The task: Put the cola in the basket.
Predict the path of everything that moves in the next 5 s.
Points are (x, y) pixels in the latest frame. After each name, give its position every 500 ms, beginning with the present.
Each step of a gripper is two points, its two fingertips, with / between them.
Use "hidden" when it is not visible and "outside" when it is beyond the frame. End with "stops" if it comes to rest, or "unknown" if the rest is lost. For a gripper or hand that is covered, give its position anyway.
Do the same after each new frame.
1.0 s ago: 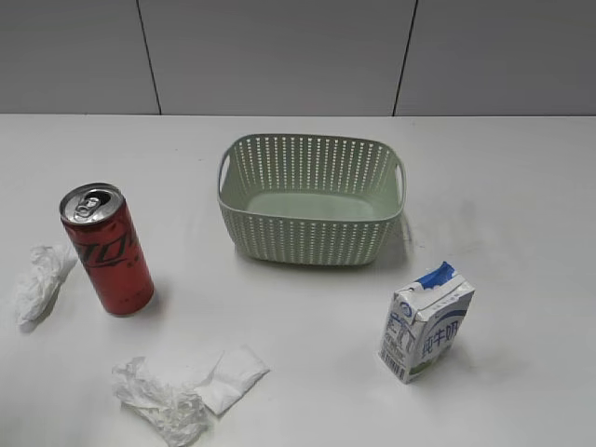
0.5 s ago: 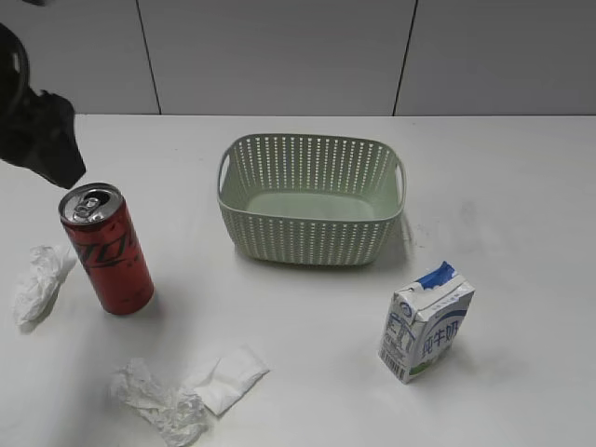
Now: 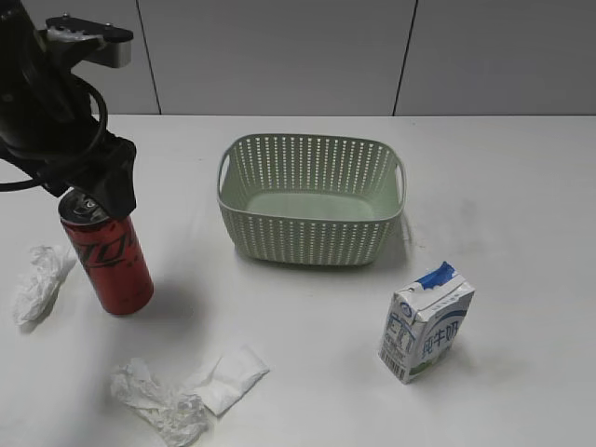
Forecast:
red cola can: (107, 250) (107, 250) (107, 250) (113, 217) (158, 67) (247, 64) (274, 148) (292, 180) stops
robot's left gripper: (65, 193)/(118, 217) (73, 210)/(123, 235) (77, 232)/(119, 253) (75, 221)/(113, 240) (107, 28)/(150, 41) (230, 48)/(269, 65) (265, 155)/(296, 177) (266, 161)/(307, 189) (225, 74)/(272, 99) (48, 7)/(105, 17) outside/(13, 56)

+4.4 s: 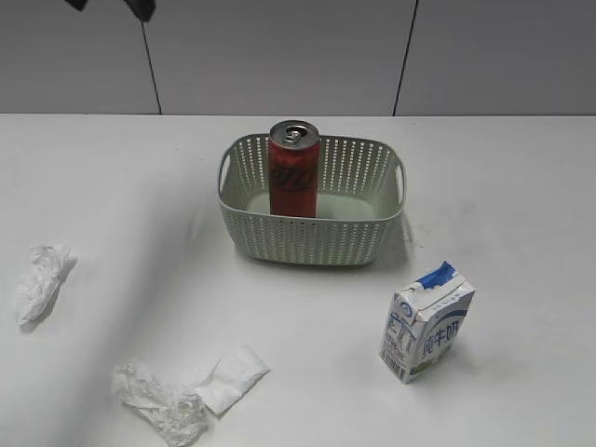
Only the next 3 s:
robot's left gripper: (84, 10)/(140, 23) outside/(22, 47) outside outside outside outside outside

